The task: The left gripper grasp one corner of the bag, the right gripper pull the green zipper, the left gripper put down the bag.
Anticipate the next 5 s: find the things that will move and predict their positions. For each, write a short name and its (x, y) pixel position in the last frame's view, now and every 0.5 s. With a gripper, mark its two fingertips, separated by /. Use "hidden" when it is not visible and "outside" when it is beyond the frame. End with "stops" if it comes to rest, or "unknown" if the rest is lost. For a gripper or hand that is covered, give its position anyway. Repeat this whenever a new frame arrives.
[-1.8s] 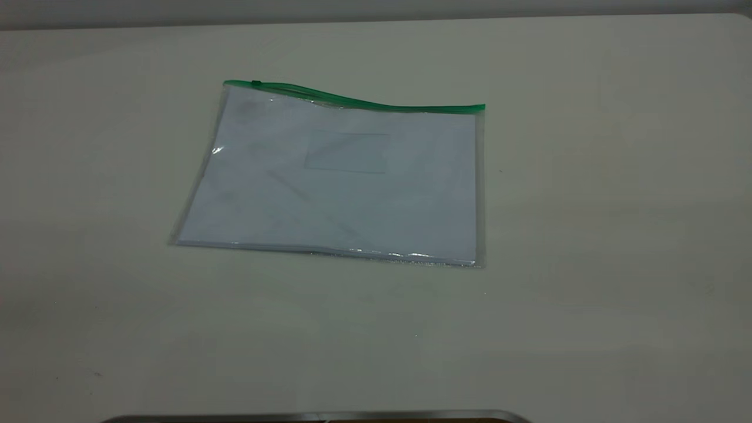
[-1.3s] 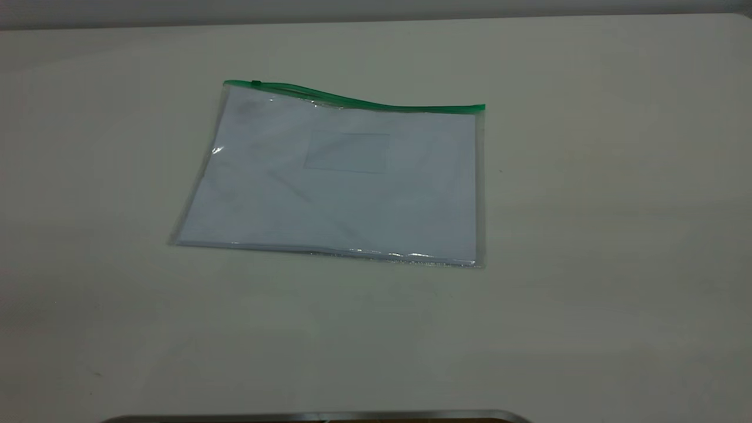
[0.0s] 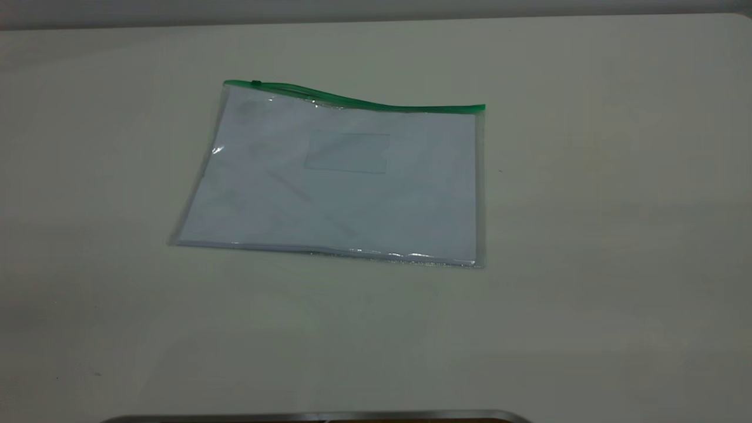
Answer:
clear document bag with green zipper: (338, 177) (338, 177) (338, 177) (338, 177) (338, 177) (338, 177) (338, 177) (338, 176) (334, 168) (343, 166) (376, 199)
robot's left gripper: outside outside outside (46, 27)/(101, 19) (141, 56)/(179, 52) (195, 93)/(223, 94) (215, 105)/(241, 108) (240, 108)/(257, 108) (255, 99)/(256, 100) (268, 56)/(267, 59) (332, 83)/(330, 86)
robot's right gripper: outside outside outside outside outside outside outside outside outside outside (544, 45)/(577, 23)

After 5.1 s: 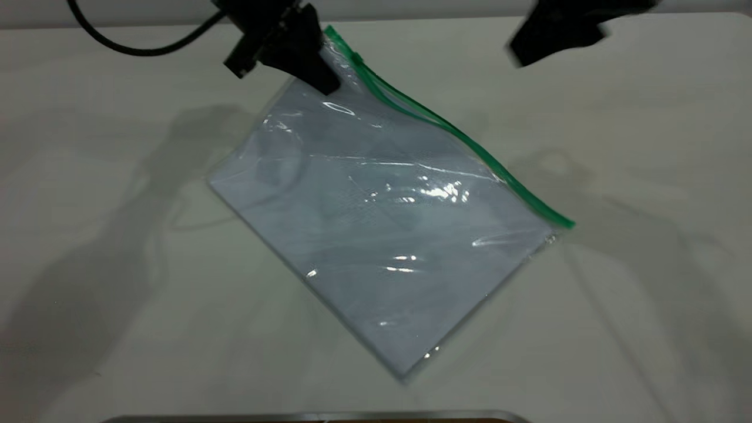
clear document bag with green zipper: (382, 207) (405, 215) (425, 213) (445, 211) (459, 208) (454, 206) (443, 199) (432, 182) (419, 170) (405, 165) (398, 175)
robot's left gripper: (340, 85)/(339, 88) (378, 85)/(376, 88) (420, 75)/(418, 79) (432, 64)/(430, 68) (432, 64)/(431, 68) (436, 60)/(434, 63) (420, 51)/(419, 55) (406, 41)/(405, 44) (385, 36)/(385, 38) (360, 36)/(359, 38) (347, 49)/(345, 52)
robot's right gripper: (513, 52)/(544, 32) (424, 63)/(451, 48) (415, 47)/(444, 34) (425, 46)/(445, 37) (439, 38)/(445, 36) (447, 43)/(449, 43) (458, 69)/(460, 68) (473, 70)/(475, 69) (489, 95)/(491, 94) (521, 130)/(523, 129) (555, 182)/(557, 181)

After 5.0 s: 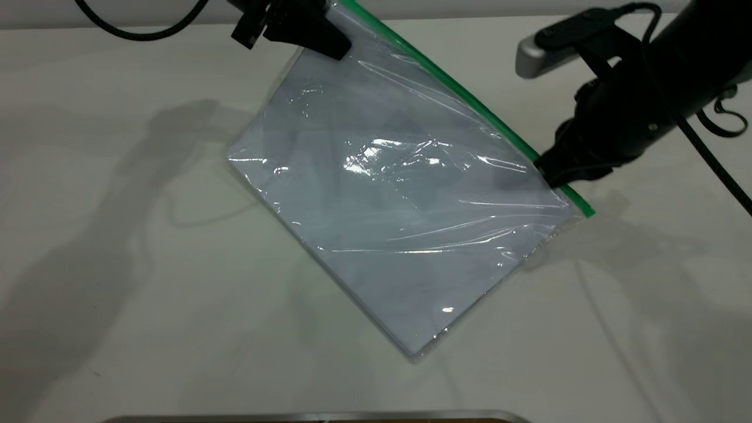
clear document bag with green zipper: (398, 174) (390, 187) (383, 201) (391, 214) stops
robot's left gripper: (347, 48)/(346, 50) (336, 61)/(335, 63) (333, 60)/(329, 70) (307, 18)/(315, 45) outside outside outside outside outside outside outside
robot's right gripper: (553, 179)/(555, 177) (578, 208)/(581, 206) (581, 211)/(599, 200) (568, 179)/(605, 159) outside outside outside outside outside outside outside

